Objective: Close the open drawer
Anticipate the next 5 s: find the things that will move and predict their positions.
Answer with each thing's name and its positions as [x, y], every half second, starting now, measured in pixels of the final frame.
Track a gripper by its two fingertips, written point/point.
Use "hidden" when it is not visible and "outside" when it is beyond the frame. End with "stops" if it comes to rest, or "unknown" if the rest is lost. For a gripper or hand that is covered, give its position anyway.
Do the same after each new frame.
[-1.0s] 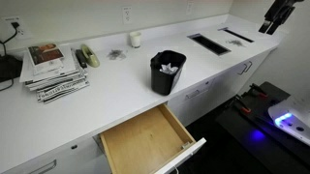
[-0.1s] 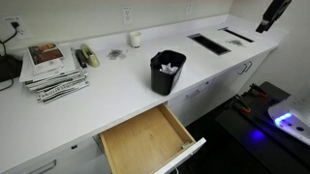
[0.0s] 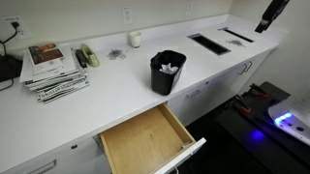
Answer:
gripper: [261, 29]/[257, 32] [241, 33]/[244, 43] [216, 60]/[230, 77] [214, 72]/[233, 92] [213, 81]/[237, 102] [208, 116]/[239, 137] [197, 136]/[227, 148] [189, 164]/[216, 164] outside/[213, 172] outside/[211, 171] outside/[193, 171]

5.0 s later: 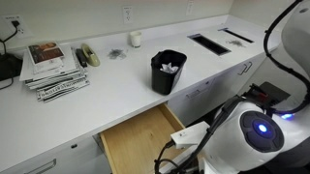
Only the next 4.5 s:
wooden drawer with white front: [149, 142] [149, 142] [149, 141] [146, 138] [140, 133] [135, 128] [131, 124] [131, 123] stops
gripper: outside/[193, 171] outside [172, 171]/[172, 171] [164, 161]/[164, 161] [155, 144]/[156, 144] [151, 130]/[151, 130] [150, 118]/[150, 118] [148, 114]/[149, 114] [154, 126]/[154, 126] [164, 118]/[164, 118]

